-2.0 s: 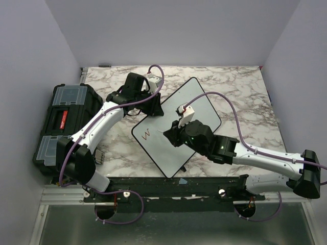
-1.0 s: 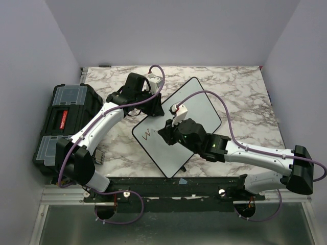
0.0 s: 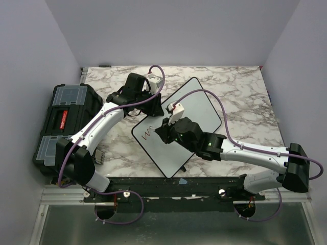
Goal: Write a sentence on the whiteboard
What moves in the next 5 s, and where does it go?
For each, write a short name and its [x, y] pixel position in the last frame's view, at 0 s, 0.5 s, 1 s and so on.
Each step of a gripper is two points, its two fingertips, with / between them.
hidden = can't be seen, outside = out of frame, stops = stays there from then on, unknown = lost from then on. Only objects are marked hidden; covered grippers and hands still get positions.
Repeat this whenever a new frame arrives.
white marker pen: [159, 132] [160, 136] [161, 134] [161, 132] [161, 132] [164, 134] [166, 132] [163, 131] [163, 131] [164, 131] [166, 134]
robot's right gripper: [156, 129]/[157, 129] [158, 134]/[160, 133] [160, 131]/[162, 131] [157, 127]/[159, 127] [159, 129]/[160, 128] [162, 131]/[164, 131] [165, 129]/[166, 128] [161, 128]/[162, 128] [159, 126]/[161, 125] [163, 129]/[164, 128] [164, 132]/[165, 131]

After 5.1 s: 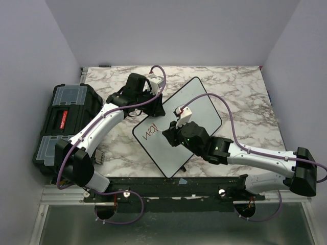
white marker pen: [166, 134] [163, 131] [162, 128] [167, 127] [166, 128] [166, 129] [167, 131] [168, 131] [168, 130] [168, 128] [170, 130]
robot's right gripper: [164, 131]/[165, 131] [161, 127]/[162, 127] [161, 124]/[162, 123] [166, 121]/[167, 121] [164, 126]/[166, 125] [163, 126]/[165, 126] [166, 130]/[167, 129] [165, 129]/[166, 128] [163, 124]/[165, 124] [165, 124]/[167, 123] [168, 127]/[170, 127]

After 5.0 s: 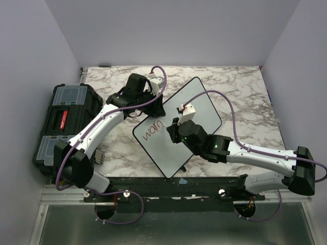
white marker pen: [170, 130] [169, 129] [168, 126] [168, 124] [170, 126] [174, 125] [180, 122] [185, 117] [184, 117] [181, 117] [179, 116]
robot's right gripper: [168, 127]/[170, 127] [167, 126]/[168, 125] [165, 122]/[166, 121] [166, 120]/[168, 120] [169, 124]/[171, 123] [173, 124]/[174, 123] [179, 119]/[180, 119] [184, 114]/[185, 114] [182, 114]/[183, 114] [179, 115]/[180, 114] [177, 113]/[178, 113]

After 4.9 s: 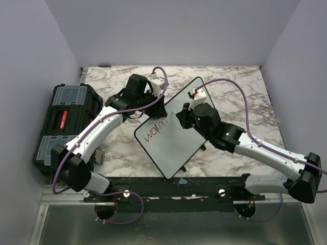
white marker pen: [179, 116] [178, 115] [177, 117] [180, 119] [182, 121] [180, 124] [178, 121] [183, 115] stops
robot's right gripper: [177, 114]/[179, 113] [176, 113]/[177, 113] [175, 115]/[176, 115] [177, 117]/[178, 116] [180, 119]/[181, 118] [177, 122]/[179, 121] [177, 119]/[178, 118] [182, 113]/[183, 112] [182, 113]/[183, 113] [181, 114]/[182, 113] [180, 111]/[181, 111]

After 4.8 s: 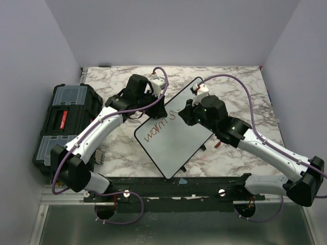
white marker pen: [181, 114] [181, 114] [183, 117] [183, 117] [183, 115] [184, 114] [185, 113] [185, 113] [186, 112] [187, 112] [193, 111]
robot's right gripper: [180, 112]/[181, 112] [180, 112]/[181, 111] [182, 115]/[183, 115] [181, 115]/[183, 114] [180, 107]/[181, 107] [183, 112]/[184, 112] [185, 115]/[186, 115] [183, 109]/[185, 109] [184, 106]/[185, 105] [185, 109]/[187, 109] [187, 111]/[188, 111]

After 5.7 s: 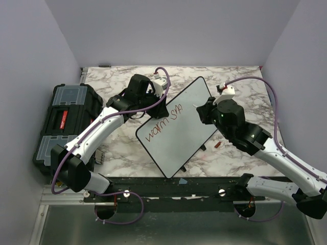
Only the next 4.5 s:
white marker pen: [200, 110] [193, 109] [189, 109] [189, 110] [189, 111] [191, 111] [190, 107] [187, 104] stops
robot's right gripper: [199, 108]/[200, 107] [192, 107]/[193, 107] [187, 106]/[189, 106] [187, 104]/[188, 104] [188, 109]/[189, 108] [190, 112]/[191, 112] [189, 104]/[191, 104] [185, 101]/[186, 100] [186, 102]/[187, 101] [189, 103]/[190, 103]

